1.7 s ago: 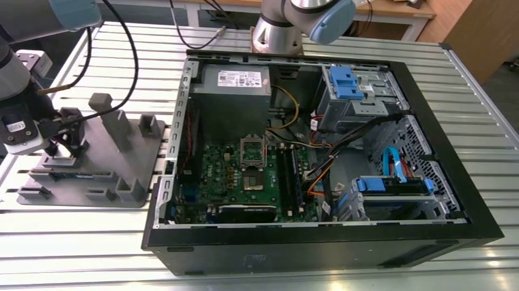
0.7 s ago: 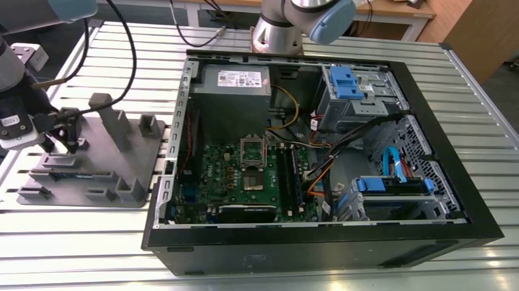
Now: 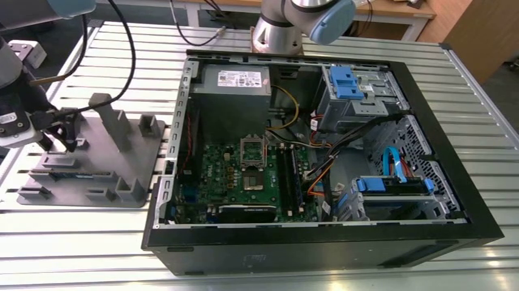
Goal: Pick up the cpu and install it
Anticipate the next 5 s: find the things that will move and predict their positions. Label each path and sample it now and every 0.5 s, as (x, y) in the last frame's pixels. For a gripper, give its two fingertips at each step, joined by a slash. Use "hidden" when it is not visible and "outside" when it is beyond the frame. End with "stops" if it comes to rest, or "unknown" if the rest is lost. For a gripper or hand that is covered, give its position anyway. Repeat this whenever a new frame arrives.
square silver CPU chip: (57, 146) (56, 145) (56, 144) (55, 144) (54, 143) (53, 142) (53, 142) (52, 141) stops
gripper: (75, 156)/(54, 156) (74, 155)/(53, 155) (74, 154)/(53, 154) (73, 153)/(52, 153) (72, 152)/(51, 152) (72, 152)/(51, 152) (71, 152)/(50, 152) (70, 150)/(49, 150) stops

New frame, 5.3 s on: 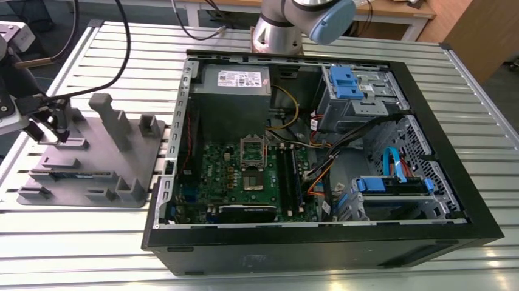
square silver CPU chip: (49, 137) (48, 136) (47, 135) (44, 132) (44, 131) (43, 130) (41, 128) (37, 124) (32, 119) (27, 113) (21, 106)
gripper: (67, 147)/(45, 147) (66, 146)/(45, 146) (66, 145)/(44, 145) (62, 141)/(40, 141) (62, 141)/(40, 141) (61, 140)/(38, 140) (59, 138)/(36, 138) (56, 134)/(33, 134) (51, 129)/(28, 129) (46, 124)/(22, 123) (41, 118)/(16, 117)

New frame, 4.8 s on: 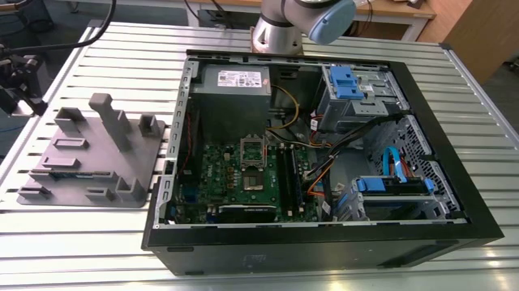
square silver CPU chip: (24, 109) (16, 102) (11, 96) (8, 92) (5, 89) (3, 85) (1, 82) (0, 80) stops
gripper: (43, 120)/(19, 120) (37, 114)/(12, 113) (31, 106)/(5, 106) (25, 99)/outside (22, 96)/outside (22, 96)/outside (21, 95)/outside (18, 92)/outside stops

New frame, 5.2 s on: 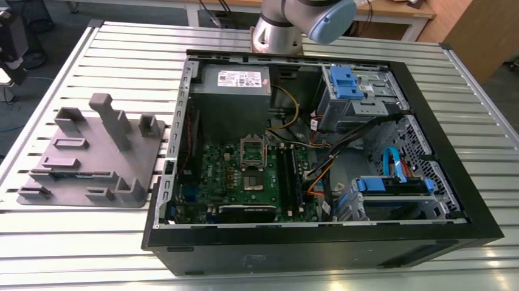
square silver CPU chip: (1, 78) (3, 77) (5, 77) (7, 77) (10, 77) (13, 78) (18, 78) (23, 78) (28, 78) (38, 78) (49, 78)
gripper: (22, 90)/outside (25, 90)/outside (27, 90)/outside (30, 90)/(2, 89) (33, 90)/(5, 89) (33, 90)/(5, 89) (34, 90)/(6, 89) (40, 90)/(12, 90) (48, 90)/(20, 90) (58, 90)/(31, 90) (68, 90)/(41, 90)

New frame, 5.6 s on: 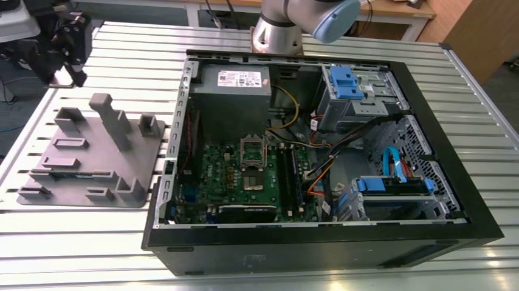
square silver CPU chip: (62, 78) (72, 79) (82, 80) (92, 80) (105, 81) (119, 81) (135, 82) (150, 83) (166, 84) (182, 85) (197, 85)
gripper: (80, 91)/(53, 90) (91, 91)/(63, 90) (100, 91)/(73, 90) (110, 91)/(83, 90) (122, 91)/(95, 91) (136, 91)/(110, 91) (151, 92)/(124, 91) (165, 92)/(139, 91) (181, 92)/(155, 92) (196, 93)/(171, 92) (211, 93)/(186, 92)

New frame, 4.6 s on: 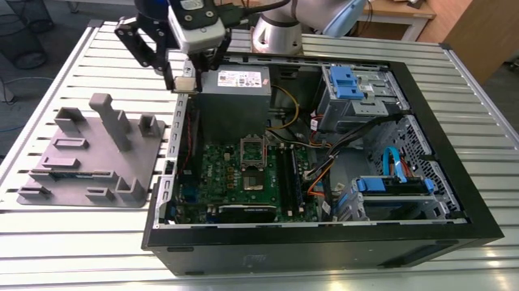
square silver CPU chip: (185, 85) (200, 85) (211, 86) (218, 87) (224, 87) (231, 88) (235, 89) (235, 90) stops
gripper: (199, 93)/(174, 92) (214, 93)/(189, 93) (228, 93)/(203, 93) (240, 94)/(216, 93) (248, 94)/(223, 93) (249, 94)/(224, 93) (249, 95)/(224, 94) (249, 96)/(224, 96) stops

